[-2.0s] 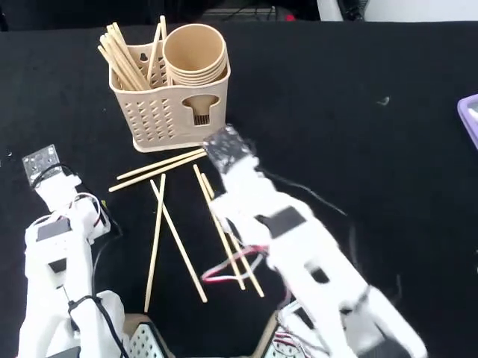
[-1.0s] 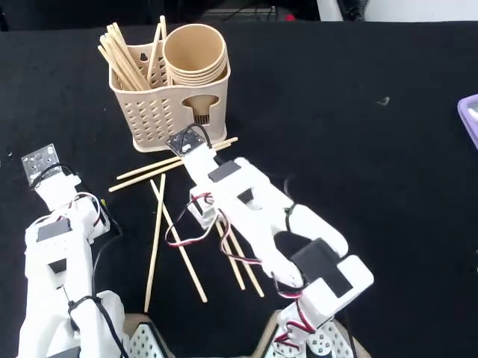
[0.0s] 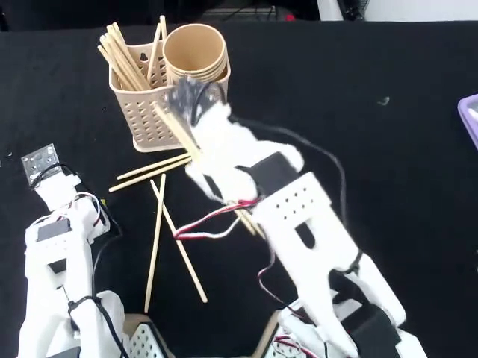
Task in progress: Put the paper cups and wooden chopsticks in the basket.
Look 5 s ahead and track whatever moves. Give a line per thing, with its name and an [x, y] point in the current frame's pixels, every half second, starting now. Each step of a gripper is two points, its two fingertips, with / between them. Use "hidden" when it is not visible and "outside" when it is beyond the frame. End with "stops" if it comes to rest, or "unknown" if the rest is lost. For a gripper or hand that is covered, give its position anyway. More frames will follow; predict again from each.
wooden chopstick: [204, 169] [146, 86] [122, 49] [125, 64] [133, 80] stops
wooden chopstick: [212, 176] [151, 88] [127, 49] [132, 64] [137, 78] stops
left gripper: [88, 215]/[105, 207] [88, 215]/[105, 207] [88, 215]/[105, 207] [94, 213]/[111, 206] [93, 211]/[111, 204] [89, 200]/[108, 193] [89, 184]/[109, 179] [88, 169]/[111, 164] [99, 174]/[120, 166] [105, 179]/[125, 172] [109, 186]/[128, 183]
right gripper: [194, 160]/[203, 154] [113, 48]/[125, 44] [94, 15]/[106, 11] [108, 29]/[135, 17] [155, 43]/[180, 31] [278, 78]/[301, 72] [276, 140]/[296, 135] [275, 203]/[291, 198] stops

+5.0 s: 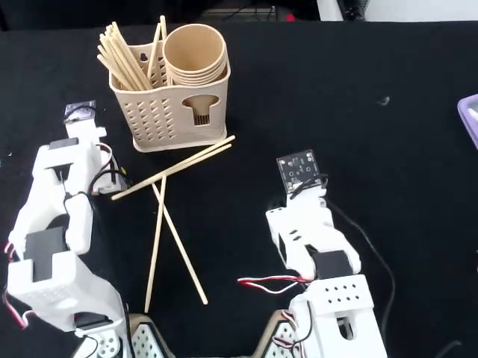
wooden chopstick: [177, 166] [180, 173] [180, 173] [180, 173] [180, 173] [180, 173] [180, 173] [178, 176] [176, 180] [188, 183] [215, 223]
wooden chopstick: [172, 172] [178, 183] [178, 183] [178, 183] [178, 183] [177, 183] [177, 182] [176, 183] [174, 185] [187, 189] [210, 229]
wooden chopstick: [155, 243] [161, 245] [161, 245] [161, 245] [160, 245] [159, 245] [158, 245] [159, 245] [163, 246] [167, 246] [167, 246]
wooden chopstick: [179, 243] [185, 255] [185, 255] [185, 255] [185, 255] [185, 255] [185, 255] [186, 258] [189, 263] stops
left gripper: [109, 186]/[128, 183] [108, 209]/[127, 206] [132, 215]/[153, 220] [142, 212]/[164, 221] [140, 207]/[162, 220] [135, 205]/[154, 221] [137, 202]/[153, 215] [140, 203]/[149, 212] [140, 206]/[148, 214] [144, 212]/[151, 221] [171, 238]/[176, 249]

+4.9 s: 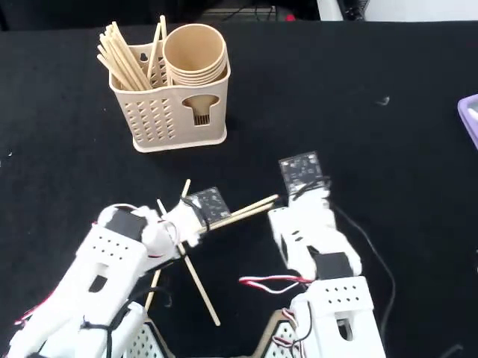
wooden chopstick: [214, 222] [220, 228] [223, 231] [223, 231] [223, 224] [225, 207] [215, 176] [162, 101] [132, 62] [119, 45] [132, 59]
wooden chopstick: [208, 227] [215, 237] [218, 240] [218, 240] [220, 233] [223, 214] [214, 182] [163, 107] [130, 67] [112, 63] [117, 111]
left gripper: [170, 237]/[175, 247] [176, 241]/[181, 256] [179, 236]/[186, 255] [198, 229]/[207, 248] [218, 220]/[226, 235] [220, 205]/[227, 216] [211, 175]/[218, 182] [159, 95]/[168, 98] [111, 36]/[120, 37] [85, 6]/[97, 5] [93, 19]/[110, 17]
right gripper: [276, 203]/[293, 198] [289, 200]/[305, 197] [294, 198]/[310, 197] [299, 197]/[314, 195] [303, 195]/[318, 194] stops

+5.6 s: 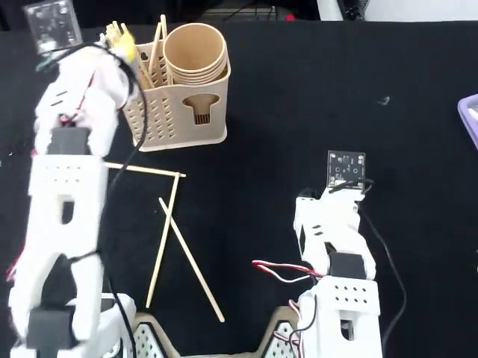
wooden chopstick: [124, 169] [124, 169] [124, 169] [120, 180] [114, 192] [89, 165] [49, 114] [79, 54] [123, 53] [130, 67] [134, 79]
wooden chopstick: [164, 239] [164, 239] [164, 239] [164, 240] [174, 244] stops
wooden chopstick: [192, 260] [192, 260] [192, 260] [192, 262] [193, 273] stops
left gripper: [103, 36]/[127, 31] [76, 166]/[99, 154] [90, 155]/[79, 182] [85, 165]/[79, 179] [81, 171]/[78, 179] [54, 137]/[51, 144] [10, 78]/[6, 85] [32, 13]/[27, 17] [92, 2]/[100, 1] [100, 9]/[112, 4] [82, 24]/[104, 16]

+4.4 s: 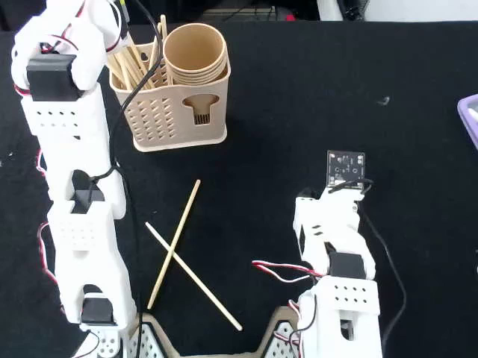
wooden chopstick: [128, 64] [134, 79] stops
wooden chopstick: [174, 244] [174, 244] [174, 244] [174, 244] [174, 244] [178, 244] [196, 248] [205, 249] [205, 249] [201, 250] hidden
wooden chopstick: [193, 276] [193, 276] [193, 276] [193, 276] [193, 276] [194, 275] [195, 276] [196, 276] [196, 276] [192, 278] [195, 260]
left gripper: [102, 9]/[111, 4] [94, 7]/[117, 0] [35, 91]/[53, 80] [21, 185]/[37, 173] [53, 243]/[69, 235] [59, 254]/[75, 245] stops
right gripper: [304, 192]/[319, 192] [304, 192]/[319, 192] [262, 198]/[276, 192] [215, 214]/[228, 204] [174, 239]/[186, 226] [159, 263]/[172, 246] [171, 263]/[189, 246] [178, 255]/[195, 236] [179, 268]/[199, 245] [180, 282]/[201, 258] [186, 258]/[196, 247]

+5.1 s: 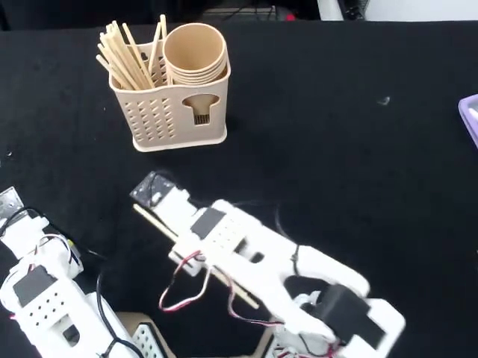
wooden chopstick: hidden hidden hidden hidden [232, 220] [189, 119] [152, 54] [150, 51] [145, 67] [142, 78] [142, 78]
wooden chopstick: [196, 256] [213, 210] [224, 220] [235, 230] [239, 230] [192, 127] [148, 58] [146, 54] [140, 70] [137, 81] [137, 81]
left gripper: [57, 254]/[72, 245] [57, 254]/[72, 245] [57, 254]/[72, 245] [57, 254]/[72, 245] [57, 254]/[72, 245] [57, 254]/[72, 245] [57, 254]/[72, 245] [58, 254]/[73, 245] [60, 253]/[75, 245] [71, 253]/[86, 246] [87, 252]/[102, 248]
right gripper: [187, 251]/[195, 243] [217, 218]/[226, 210] [218, 219]/[227, 212] [219, 221]/[227, 214] [217, 216]/[224, 210] [175, 113]/[187, 104] [130, 37]/[145, 27] [126, 26]/[141, 18] [128, 8]/[151, 6] [180, 44]/[203, 43] [262, 118]/[277, 115]

